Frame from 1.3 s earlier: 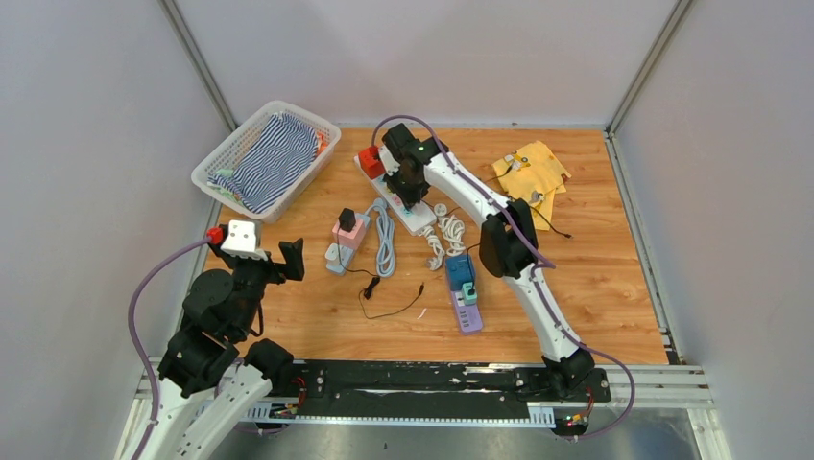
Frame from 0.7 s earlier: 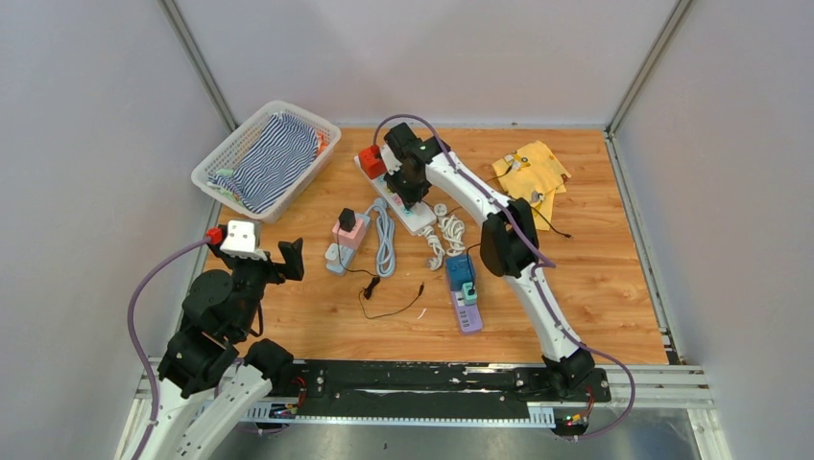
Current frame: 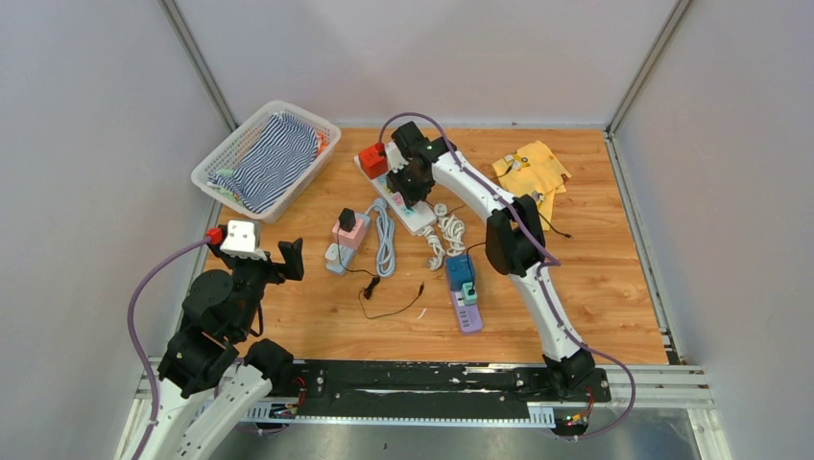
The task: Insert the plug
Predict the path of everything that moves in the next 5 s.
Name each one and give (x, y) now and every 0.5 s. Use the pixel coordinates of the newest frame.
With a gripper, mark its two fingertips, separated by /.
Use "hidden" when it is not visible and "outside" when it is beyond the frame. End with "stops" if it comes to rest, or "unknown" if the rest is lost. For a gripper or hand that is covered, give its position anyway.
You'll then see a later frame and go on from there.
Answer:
robot's left gripper: (255, 232)/(300, 236) (255, 232)/(300, 236) (255, 232)/(300, 236) (255, 232)/(300, 236) (255, 232)/(300, 236) (255, 232)/(300, 236) (255, 232)/(300, 236) (255, 232)/(300, 236) (254, 232)/(299, 236) (268, 232)/(311, 238) (292, 224)/(332, 231)
robot's right gripper: (410, 207)/(414, 204) (410, 207)/(414, 205) (410, 209)/(413, 206) (405, 208)/(415, 202) (404, 205)/(414, 198) (408, 207)/(415, 201) (410, 207)/(413, 204) (410, 207)/(414, 205) (409, 209)/(419, 201) (411, 197)/(439, 178) (440, 231)/(470, 211)

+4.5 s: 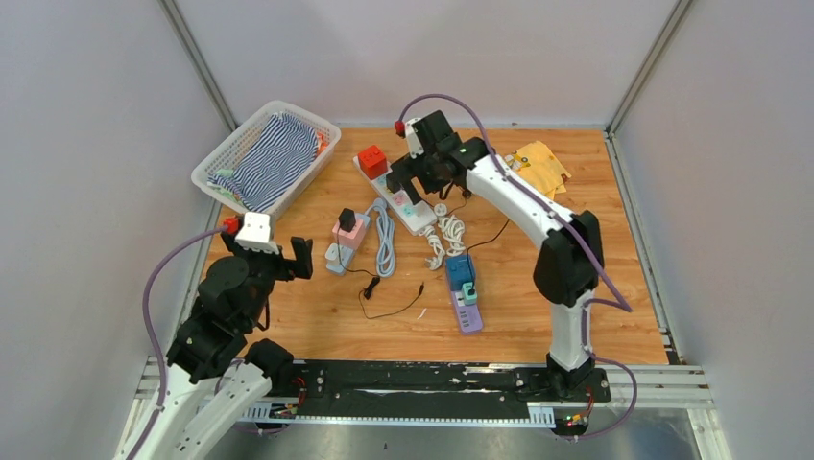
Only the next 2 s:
robot's left gripper: (267, 232)/(311, 238) (292, 224)/(332, 231) (309, 229)/(344, 235) stops
robot's right gripper: (411, 197)/(439, 178) (439, 230)/(470, 211) (472, 252)/(506, 234) stops

